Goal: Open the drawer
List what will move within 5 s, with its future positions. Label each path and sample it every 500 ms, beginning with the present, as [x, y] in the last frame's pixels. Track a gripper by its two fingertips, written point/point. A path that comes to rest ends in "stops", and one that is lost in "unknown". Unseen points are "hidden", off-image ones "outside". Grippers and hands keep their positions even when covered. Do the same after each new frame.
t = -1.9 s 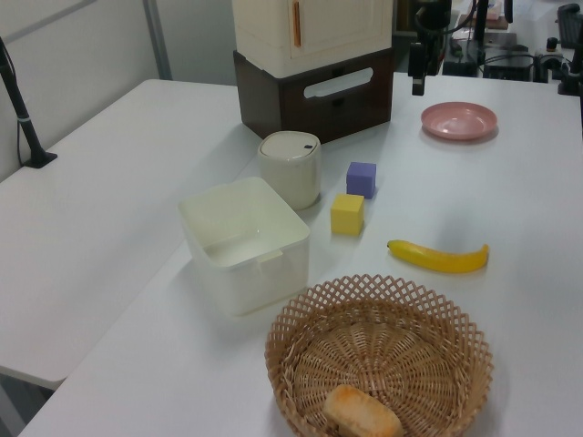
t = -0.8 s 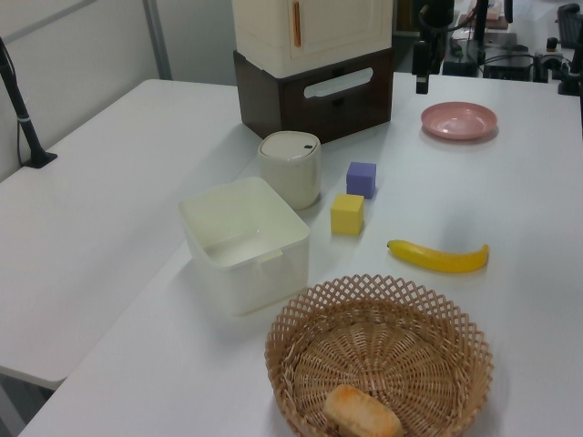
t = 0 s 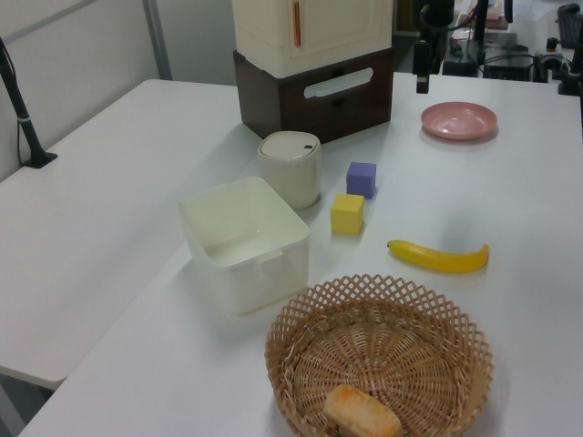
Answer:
gripper: [433, 74]/[423, 92] [433, 74]/[423, 92] [433, 73]/[423, 92] [425, 73]/[432, 91] [407, 67]/[431, 85] [380, 56]/[401, 80] [359, 60]/[377, 88] [350, 72]/[366, 98] [348, 84]/[361, 104] [347, 76]/[359, 97] [349, 82]/[351, 86]

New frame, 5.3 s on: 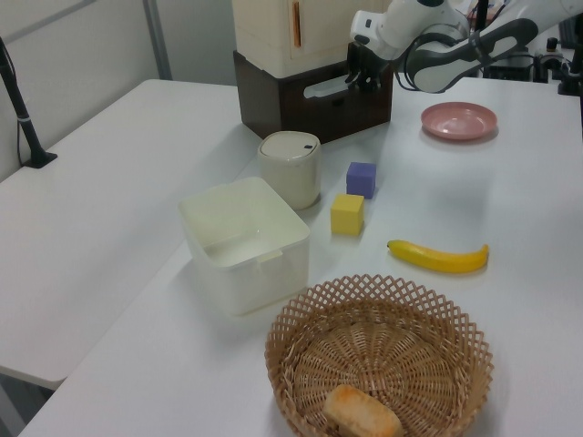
dark brown drawer with white handle: [335, 84] [335, 84] [336, 85] [336, 85] [340, 87] [346, 91] [352, 95] stops
gripper: [349, 82]/[351, 86] [347, 82]/[352, 91] [348, 83]/[351, 88] [348, 83]/[351, 88] [353, 86]/[356, 91] [368, 92]/[371, 97] [379, 99]/[382, 103] [377, 88]/[388, 108] [380, 92]/[388, 115] [411, 84]/[410, 105] [433, 76]/[426, 96]

